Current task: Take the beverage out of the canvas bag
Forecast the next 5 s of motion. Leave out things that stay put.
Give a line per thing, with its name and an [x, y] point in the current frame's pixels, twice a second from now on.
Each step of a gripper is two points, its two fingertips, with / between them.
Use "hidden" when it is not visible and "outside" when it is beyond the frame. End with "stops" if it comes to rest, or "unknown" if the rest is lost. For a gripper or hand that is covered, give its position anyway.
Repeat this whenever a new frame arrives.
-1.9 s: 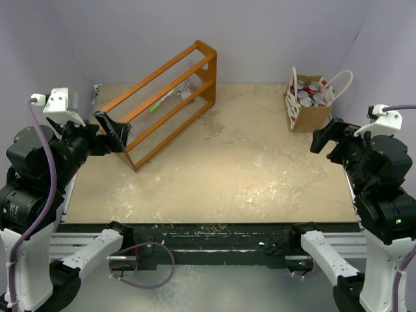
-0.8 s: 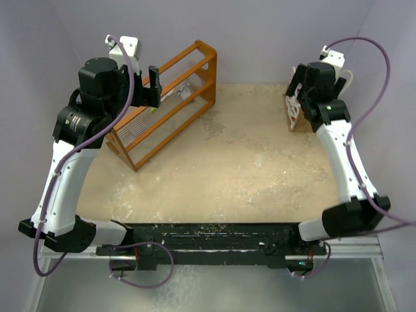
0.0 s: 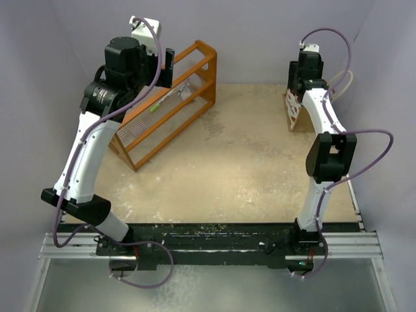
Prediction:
canvas bag with rope handles: [309, 105] [309, 105] [309, 105] [307, 107] [280, 132] [254, 156] [240, 168] [236, 172] stops
black and yellow can: hidden hidden hidden hidden [274, 142] [251, 165] [234, 179] [229, 182] stops
robot's left gripper: [142, 62]/[171, 69] [143, 55]/[172, 62] [138, 59]/[167, 67] [137, 74]/[166, 80] [135, 100]/[161, 103] [148, 123]/[170, 120] [157, 135]/[176, 127] [189, 157]/[206, 147] [201, 166]/[219, 159] [204, 171]/[206, 170] [200, 177]/[201, 177]
robot's right gripper: [296, 82]/[313, 83] [303, 82]/[304, 82] [297, 82]/[298, 82] [281, 100]/[281, 100] [255, 127]/[256, 127] [216, 163]/[217, 163] [192, 179]/[195, 176] [222, 164]/[245, 151] [235, 162]/[261, 154] [223, 173]/[242, 165] [222, 177]/[235, 170]

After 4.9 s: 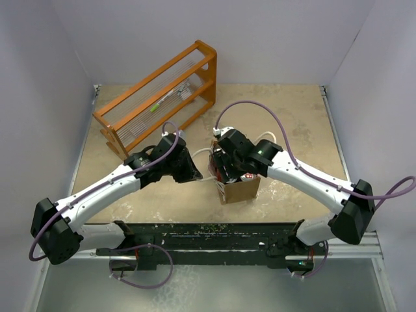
black and yellow can: [229, 182] [229, 182] [229, 182] [229, 182] [231, 181] [233, 179] [234, 175] [238, 166] [250, 150] [283, 136] [297, 130]
robot's right gripper: [222, 177]/[237, 170] [222, 180]/[237, 173] [220, 181]/[235, 173] [221, 180]/[236, 172] [223, 179]/[235, 173] [225, 174]/[240, 171] [230, 165]/[245, 166] [238, 151]/[254, 157] [251, 133]/[266, 141] [286, 115]/[303, 122] [307, 109]/[322, 117]

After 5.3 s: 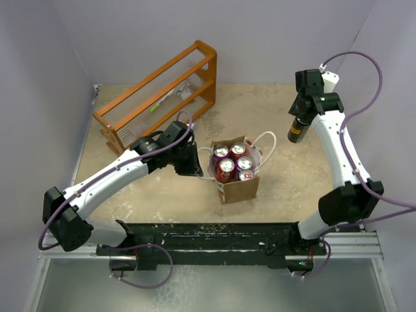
black and yellow can: [299, 129] [288, 131] [287, 132] [287, 132] [287, 132] [287, 132] [287, 132] hidden [287, 132] stops
robot's right gripper: [300, 113]/[315, 119] [289, 120]/[301, 125] [287, 121]/[298, 127] [289, 112]/[310, 122] [279, 154]/[302, 163] [275, 132]/[300, 139] [226, 157]/[248, 154] [235, 169]/[258, 163] [236, 173]/[257, 168] [236, 181]/[255, 175] [236, 183]/[251, 178]

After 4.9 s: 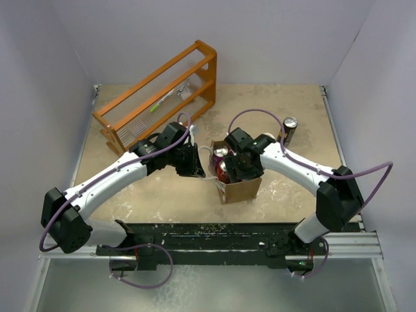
blue and silver can: [246, 181] [245, 179] [244, 174] [242, 171] [251, 153] [270, 123] hidden [325, 114] [309, 126] [300, 130] [299, 131]
robot's left gripper: [204, 175]/[205, 175] [204, 176]/[205, 175] [203, 177]/[204, 177] [202, 177]/[203, 177] [202, 177]/[203, 177] [201, 178]/[202, 178] [201, 177]/[202, 177] [200, 173]/[201, 174] [199, 172]/[200, 173] stops
robot's right gripper: [234, 183]/[251, 178] [237, 181]/[250, 178] [232, 172]/[246, 171] [234, 167]/[248, 169] [246, 147]/[260, 153] [270, 118]/[286, 123] [307, 98]/[321, 105] [324, 108]/[332, 118] [307, 120]/[314, 130] [301, 124]/[307, 133] [299, 127]/[305, 137]

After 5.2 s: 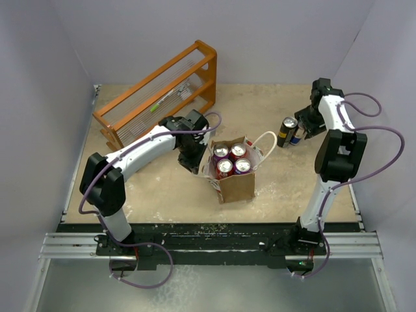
purple soda can: [242, 168] [242, 168] [242, 168] [242, 168] [242, 168] [242, 168] [242, 168] [242, 168] [242, 168] [242, 166] [239, 158]
robot's right gripper: [297, 125]/[305, 139] [302, 113]/[316, 132] [286, 151]/[304, 167] [263, 130]/[283, 135] [226, 160]/[247, 149] [236, 170]/[256, 155] [236, 173]/[255, 161] [232, 174]/[249, 164] [234, 173]/[248, 164] [233, 167]/[248, 160] [231, 157]/[248, 152]

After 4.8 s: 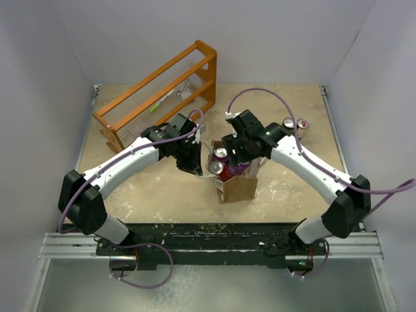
purple soda can: [240, 164] [248, 145] [274, 119] [290, 137] [294, 154] [290, 153] [286, 147] stops
robot's right gripper: [231, 163]/[247, 157] [237, 140]/[254, 138] [266, 110]/[287, 110] [293, 125]/[311, 130] [288, 151]/[305, 158] [284, 147]/[300, 152] [281, 141]/[297, 144] [281, 141]/[296, 144] [276, 137]/[298, 141] [276, 136]/[299, 141] [266, 121]/[288, 126]

